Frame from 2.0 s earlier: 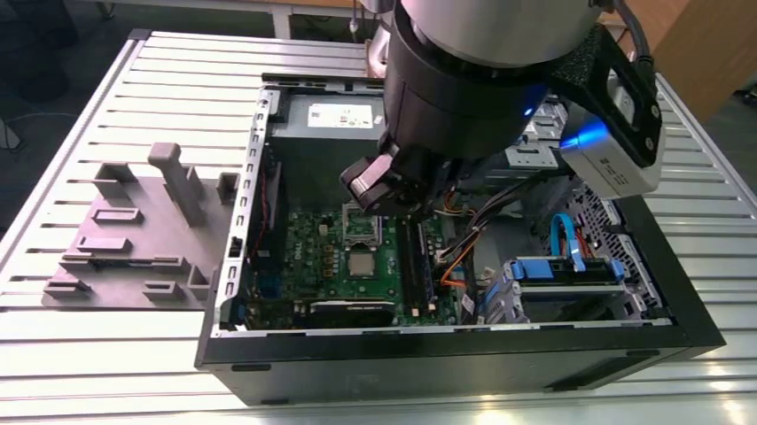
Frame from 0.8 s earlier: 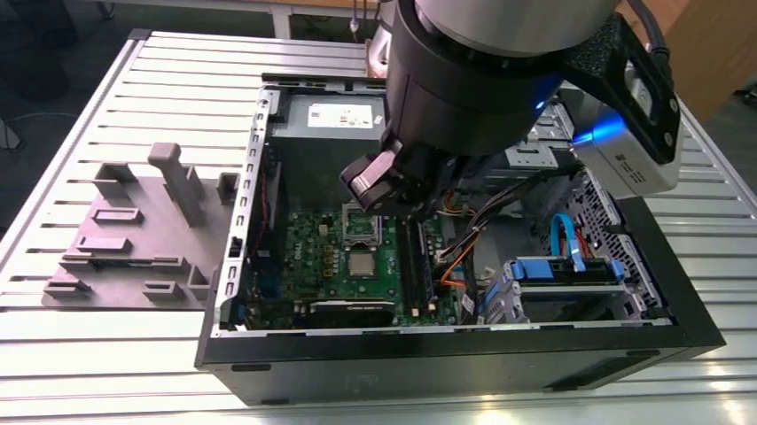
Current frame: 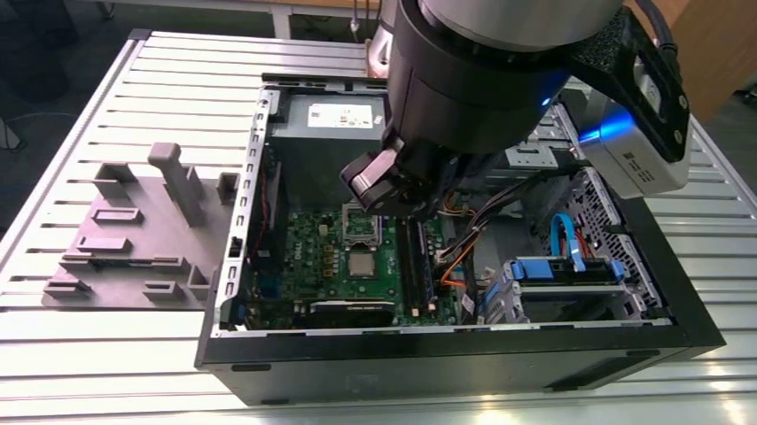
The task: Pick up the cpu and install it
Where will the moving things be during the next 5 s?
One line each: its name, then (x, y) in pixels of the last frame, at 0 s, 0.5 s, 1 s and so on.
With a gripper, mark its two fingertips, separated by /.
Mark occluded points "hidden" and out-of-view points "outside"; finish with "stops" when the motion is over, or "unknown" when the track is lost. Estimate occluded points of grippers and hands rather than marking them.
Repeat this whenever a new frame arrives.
gripper: (424, 211)/(424, 211) (425, 211)/(425, 211) (426, 211)/(426, 211) (427, 210)/(427, 211) (428, 210)/(428, 210) (429, 210)/(429, 210) (430, 209)/(430, 210) (427, 205)/(427, 205) (422, 188)/(422, 189) (418, 180)/(418, 180) (416, 177)/(416, 177)

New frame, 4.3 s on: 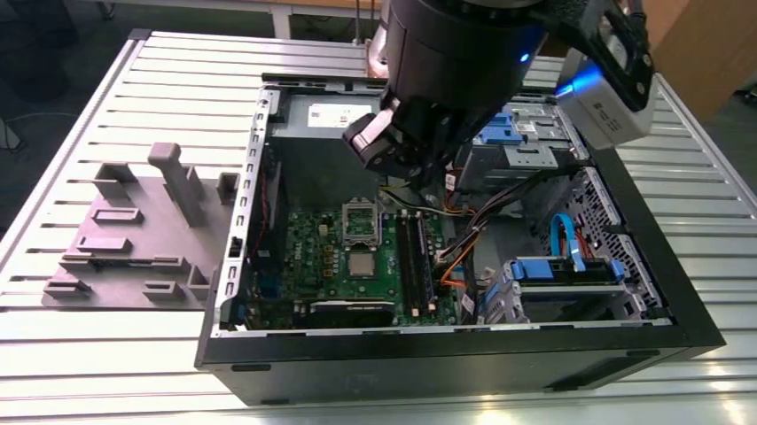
gripper: (419, 181)/(419, 181) (417, 178)/(416, 178) (415, 178)/(415, 178) (415, 179)/(415, 179) (415, 179)/(415, 179) (415, 179)/(415, 179) (415, 180)/(415, 180) (414, 184)/(413, 185) (412, 191)/(412, 191) (412, 193)/(412, 193) (411, 197)/(411, 197)

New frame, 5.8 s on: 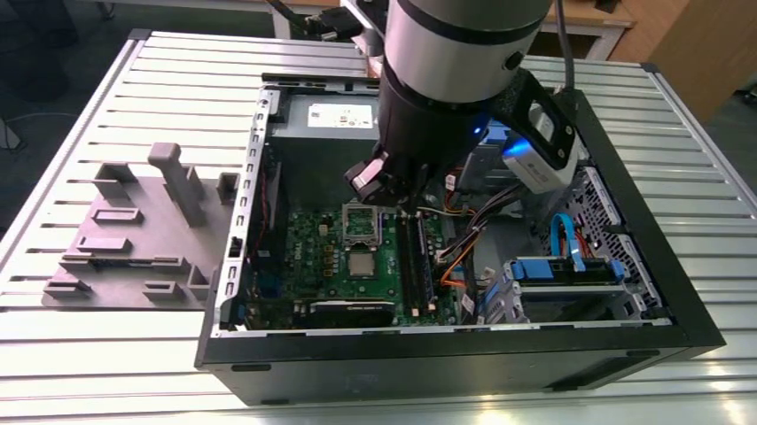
gripper: (409, 205)/(409, 206) (409, 209)/(408, 209) (409, 209)/(409, 209) (408, 209)/(408, 209) (407, 207)/(407, 207) (407, 212)/(406, 212) stops

